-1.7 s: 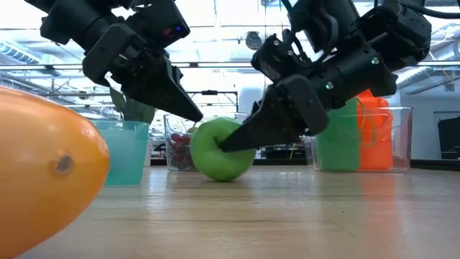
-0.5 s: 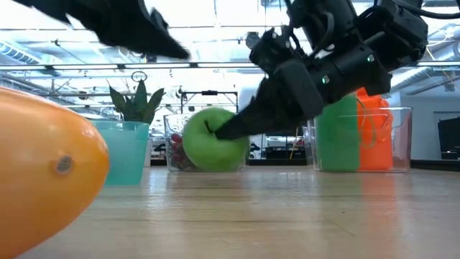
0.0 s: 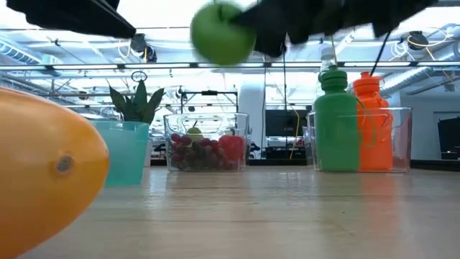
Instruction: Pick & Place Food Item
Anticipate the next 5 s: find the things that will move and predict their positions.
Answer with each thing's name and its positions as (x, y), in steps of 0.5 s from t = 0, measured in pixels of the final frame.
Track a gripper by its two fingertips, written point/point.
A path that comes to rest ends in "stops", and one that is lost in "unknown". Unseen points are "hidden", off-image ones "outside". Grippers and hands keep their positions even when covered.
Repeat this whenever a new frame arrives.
green apple: (223, 33) hidden hidden (367, 0) (249, 19) (233, 62) (221, 109) (223, 128) (228, 129) stops
robot's left gripper: (135, 27)/(130, 26) (138, 33)/(134, 32) (138, 34)/(133, 33) (136, 38)/(131, 38) (142, 38)/(139, 38) outside outside outside outside outside outside
robot's right gripper: (226, 32)/(223, 52) outside outside outside outside (229, 60)/(235, 64) (220, 104)/(228, 103) (214, 97)/(225, 98) outside outside outside

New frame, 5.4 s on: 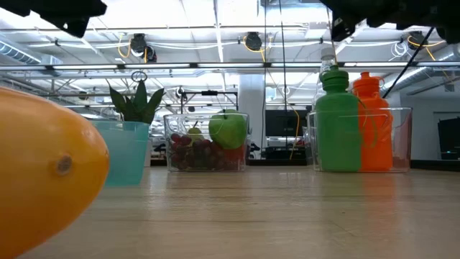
orange papaya: (37, 170) (37, 170) (37, 170) (37, 170) (41, 153) (78, 163) (93, 167) (93, 167) (137, 165) (192, 162) (203, 161)
robot's left gripper: (103, 3)/outside (130, 55)/(127, 52) (92, 44)/(82, 37) outside outside (112, 146)/(98, 140) (83, 18)/(61, 1) outside (149, 168)/(140, 166) (161, 15)/(153, 10) outside
robot's right gripper: outside outside outside outside outside outside outside outside outside outside (288, 3)/(288, 3)

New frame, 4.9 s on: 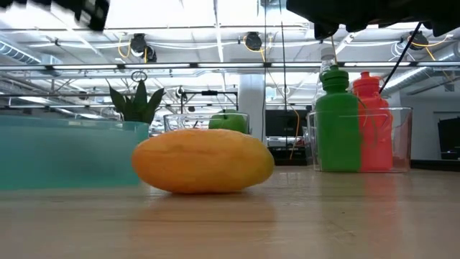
orange papaya: (203, 161) (203, 161) (203, 162) (203, 162) (203, 162) (203, 162) (203, 162) (203, 162) (203, 162) (202, 154) (197, 117)
robot's left gripper: outside (105, 26)/(101, 21) (104, 25)/(100, 20) (104, 26)/(99, 21) (104, 26)/(99, 21) (104, 27)/(99, 22) (104, 27)/(99, 22) (102, 29)/(98, 23) (102, 30)/(98, 25) stops
robot's right gripper: (288, 2)/(288, 2) (288, 1)/(287, 3) (284, 20)/(279, 27) (271, 11)/(263, 25) (271, 10)/(263, 24) (272, 11)/(263, 25) outside/(243, 8) outside/(198, 46) (203, 111)/(201, 114) (208, 154)/(205, 151) (197, 160)/(200, 159)

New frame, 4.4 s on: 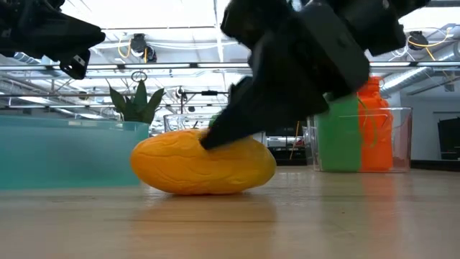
orange papaya: (203, 162) (198, 124) (194, 87) (189, 50) (221, 66) (224, 97) (219, 111) (215, 123) (212, 137) (211, 142) (211, 142)
robot's left gripper: (102, 31)/(97, 26) (102, 32)/(97, 27) (102, 32)/(97, 28) (102, 33)/(97, 28) (102, 33)/(97, 28) (102, 33)/(97, 28) (102, 33)/(97, 28) (102, 33)/(97, 28) (102, 33)/(97, 28) (102, 34)/(97, 29) (95, 38)/(89, 33)
robot's right gripper: (203, 137)/(202, 140) (203, 168)/(204, 164) (197, 162)/(202, 164) (188, 56)/(191, 73) (219, 43)/(226, 51) (223, 99)/(231, 102) (216, 112)/(225, 114) (215, 112)/(228, 115) (229, 16)/(234, 31) outside (294, 24)/(294, 24)

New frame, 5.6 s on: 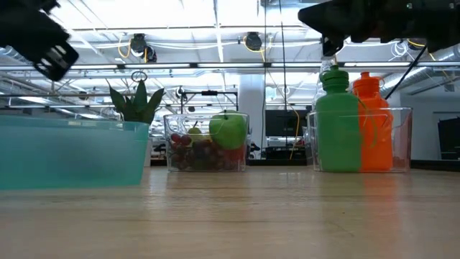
teal plastic bin: (68, 153) (68, 153) (71, 154) (74, 154) (82, 153) stops
blue salmon can: hidden hidden hidden (3, 163) (14, 169) (28, 169) (96, 167) (131, 166) stops
robot's left gripper: (70, 33)/(63, 26) outside outside outside outside outside (41, 148)/(29, 145) (136, 131)/(131, 130) (107, 91)/(101, 89) (79, 107)/(72, 105) (61, 126)/(37, 120)

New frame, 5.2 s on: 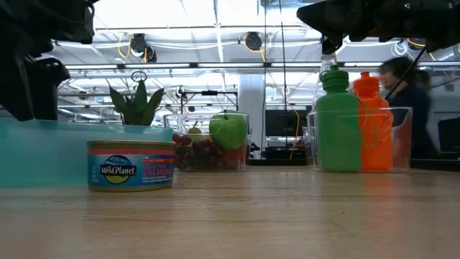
teal plastic bin: (82, 153) (77, 153) (70, 153) (65, 153) stops
blue salmon can: (131, 166) (131, 166) (131, 166) (132, 166) (132, 166) (133, 166) (133, 166) (139, 166) (158, 165) (183, 166) (198, 167)
robot's left gripper: (57, 128)/(30, 120) (48, 149)/(27, 150) outside outside outside (29, 57)/outside outside (132, 152)/(125, 152) (150, 121)/(147, 121) (181, 176)/(179, 176) (192, 46)/(186, 42)
robot's right gripper: (297, 12)/(297, 12) (297, 12)/(297, 12) (297, 12)/(297, 12) (297, 12)/(297, 12) (297, 12)/(297, 12) (297, 14)/(297, 14) (297, 18)/(297, 19) (297, 18)/(297, 18) (297, 19)/(297, 19) (297, 19)/(297, 19) (298, 28)/(298, 28)

